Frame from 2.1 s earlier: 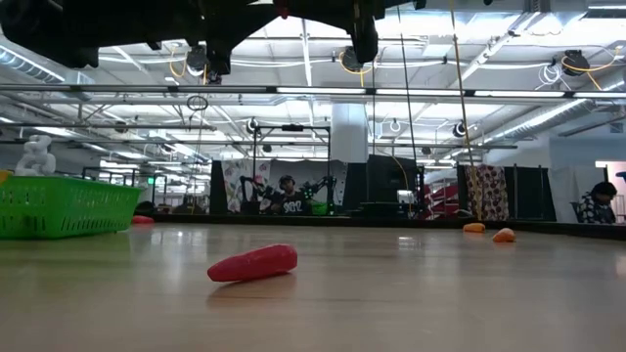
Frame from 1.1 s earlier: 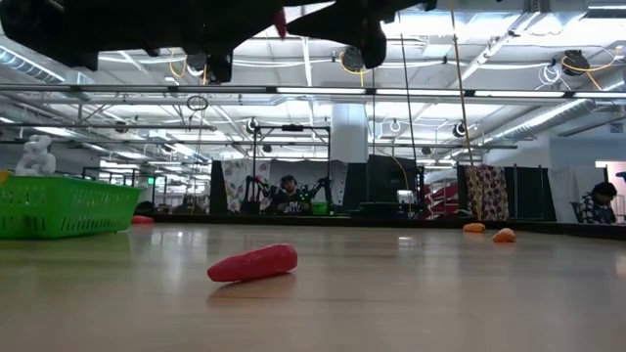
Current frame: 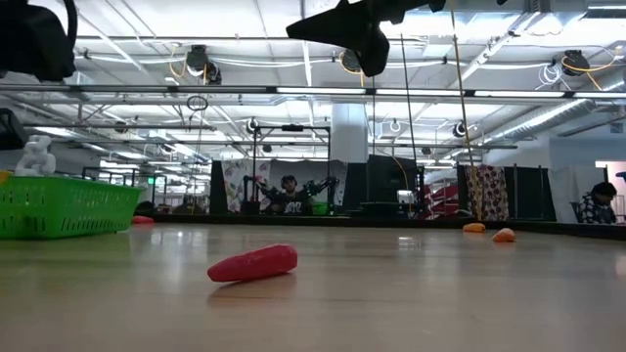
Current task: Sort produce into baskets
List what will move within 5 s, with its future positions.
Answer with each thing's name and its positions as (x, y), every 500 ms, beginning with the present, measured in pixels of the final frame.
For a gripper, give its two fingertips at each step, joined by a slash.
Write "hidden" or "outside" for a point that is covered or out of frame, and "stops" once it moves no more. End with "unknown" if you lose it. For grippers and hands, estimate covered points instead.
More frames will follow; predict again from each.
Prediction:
red chili pepper: hidden hidden hidden hidden hidden hidden hidden hidden (130, 216) (147, 182) (100, 112)
robot's left gripper: outside outside (35, 85)/(9, 64) (139, 140)/(143, 140) (141, 183)/(148, 184) (124, 193)/(136, 196) (104, 222)/(121, 225) (105, 231)/(120, 231) (118, 228)/(121, 228) (175, 190)/(176, 188) (137, 110)/(136, 106)
robot's right gripper: outside/(285, 31) outside/(285, 31) outside/(285, 33) outside/(285, 33) (282, 9)/(289, 42) (292, 31)/(299, 62) (296, 24)/(302, 57) (296, 25)/(302, 57) stops

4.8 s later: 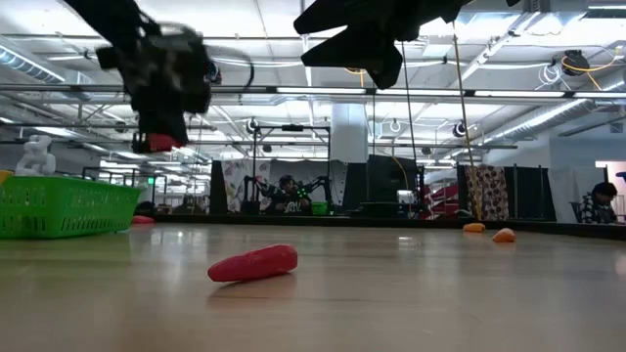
red chili pepper: (159, 143) (12, 66) hidden hidden hidden hidden hidden hidden hidden hidden hidden
robot's left gripper: (181, 148)/(182, 145) outside outside outside (156, 160)/(160, 162) (136, 184)/(146, 188) (148, 200)/(159, 204) (144, 203)/(154, 207) (169, 184)/(177, 187) (142, 201)/(149, 207) (145, 200)/(151, 206)
robot's right gripper: (295, 29)/(301, 60) (295, 28)/(301, 60) (294, 26)/(300, 59) (294, 27)/(300, 59) (291, 36)/(300, 64) (296, 45)/(303, 70) (301, 54)/(309, 78) (300, 58)/(308, 81) (297, 59)/(305, 81) (298, 56)/(306, 79) (297, 77)/(304, 96)

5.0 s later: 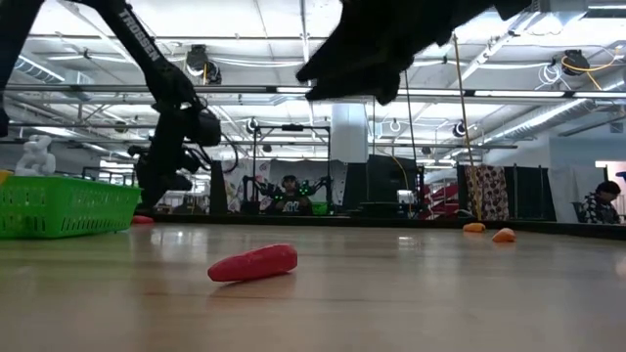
red chili pepper: (138, 220) (138, 220) (138, 220) (138, 220) (134, 199) (127, 165) (90, 123) hidden hidden hidden hidden
robot's left gripper: (145, 200)/(151, 206) (145, 214)/(151, 221) (143, 217)/(151, 221) (141, 225)/(148, 229) (148, 224)/(148, 224) (181, 188)/(182, 188) (112, 133)/(112, 132) outside outside outside outside
robot's right gripper: (297, 77)/(304, 96) (295, 89)/(303, 106) (298, 93)/(305, 109) (298, 92)/(305, 109) (297, 103)/(305, 118) (296, 101)/(304, 116) (294, 95)/(304, 116) stops

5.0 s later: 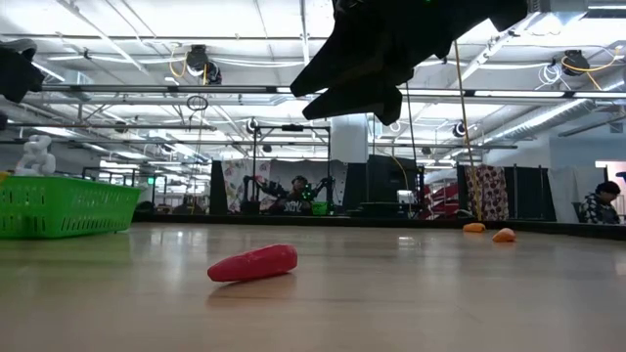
orange pepper: (474, 228) (474, 228) (474, 228) (474, 228) (474, 228) (474, 228) (474, 228) (472, 228) (468, 228) (390, 171) (282, 44)
robot's left gripper: outside outside (52, 49)/outside (237, 34)/(213, 25) (257, 34)/(243, 24) (206, 19)/(191, 9) (199, 18)/(184, 7) (201, 23)/(187, 13) (204, 20)/(190, 9) (197, 22)/(183, 12) (169, 27)/(156, 17)
robot's right gripper: (292, 92)/(303, 115) (292, 92)/(303, 115) (308, 70)/(311, 104) (381, 142)/(399, 151) (413, 183)/(429, 183) (435, 192)/(451, 190) (466, 221)/(484, 218) (468, 236)/(487, 236) (472, 238)/(475, 238) (386, 187)/(388, 188) (285, 48)/(286, 51)

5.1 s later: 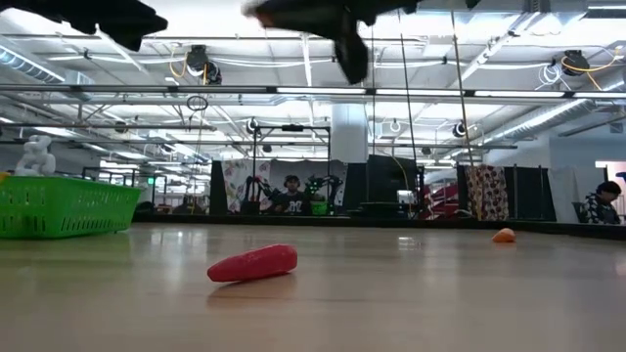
robot's left gripper: (167, 26)/(154, 16) (169, 40)/(159, 32) (170, 40)/(161, 33) (171, 40)/(161, 32) (170, 40)/(161, 32) (170, 39)/(160, 32) (170, 40)/(160, 32) (177, 47)/(167, 39) (186, 41)/(174, 30) stops
robot's right gripper: (262, 23)/(263, 26) outside outside outside outside outside (199, 38)/(221, 62) (344, 46)/(352, 59) (376, 24)/(378, 39) (354, 31)/(358, 39) (474, 128)/(480, 127)

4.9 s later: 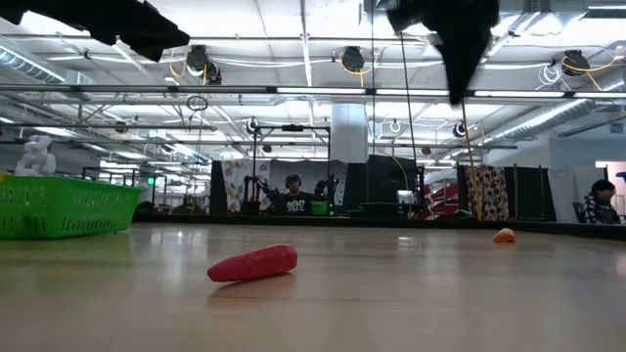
orange pepper: (504, 236) (504, 236) (504, 236) (511, 236) (518, 236) (523, 236) stops
robot's right gripper: (451, 104)/(452, 103) (508, 181)/(529, 179) (491, 210)/(517, 211) (484, 217)/(512, 219) (479, 221)/(506, 224) (485, 236)/(511, 236) (494, 240)/(510, 238) (490, 235)/(502, 233) (479, 187)/(489, 186) (523, 182)/(525, 181) (519, 188)/(518, 187)

